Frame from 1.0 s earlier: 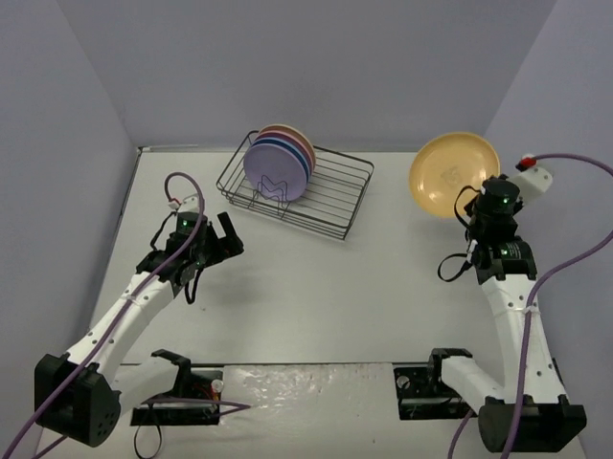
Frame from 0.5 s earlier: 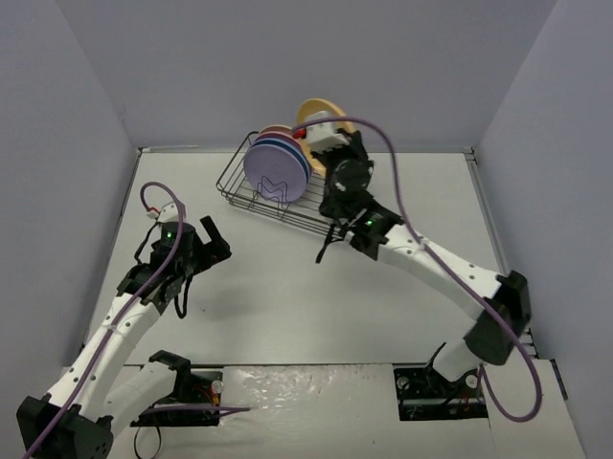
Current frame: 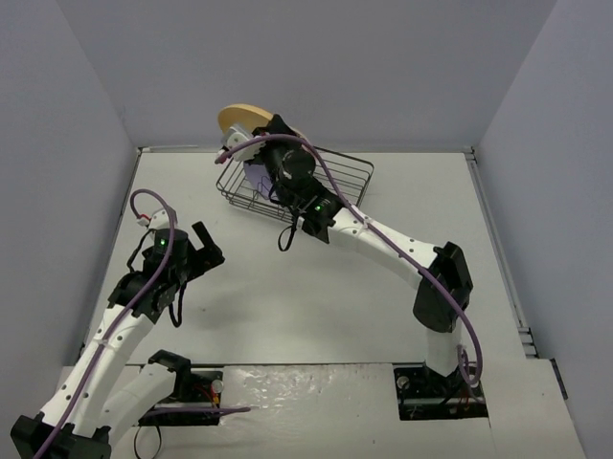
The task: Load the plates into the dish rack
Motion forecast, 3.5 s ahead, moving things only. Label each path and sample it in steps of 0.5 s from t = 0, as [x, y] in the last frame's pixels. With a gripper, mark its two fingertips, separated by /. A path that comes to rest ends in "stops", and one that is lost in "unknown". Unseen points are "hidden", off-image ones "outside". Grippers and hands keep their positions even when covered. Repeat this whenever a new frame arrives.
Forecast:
yellow plate: [262, 134] [262, 161] [267, 162] [267, 182] stops
robot's left gripper: [186, 266]/[219, 250] [185, 267]/[217, 251] [184, 267]/[217, 251] [184, 267]/[217, 251] [185, 268]/[217, 251] [185, 268]/[218, 251] [184, 270]/[217, 253] [174, 272]/[208, 254]
robot's right gripper: [274, 117]/[275, 115] [263, 145]/[263, 142] [267, 143]/[268, 141] [267, 163]/[268, 161] [266, 175]/[274, 155] [281, 148]/[311, 127] [445, 187]/[481, 207] [450, 222]/[483, 245]

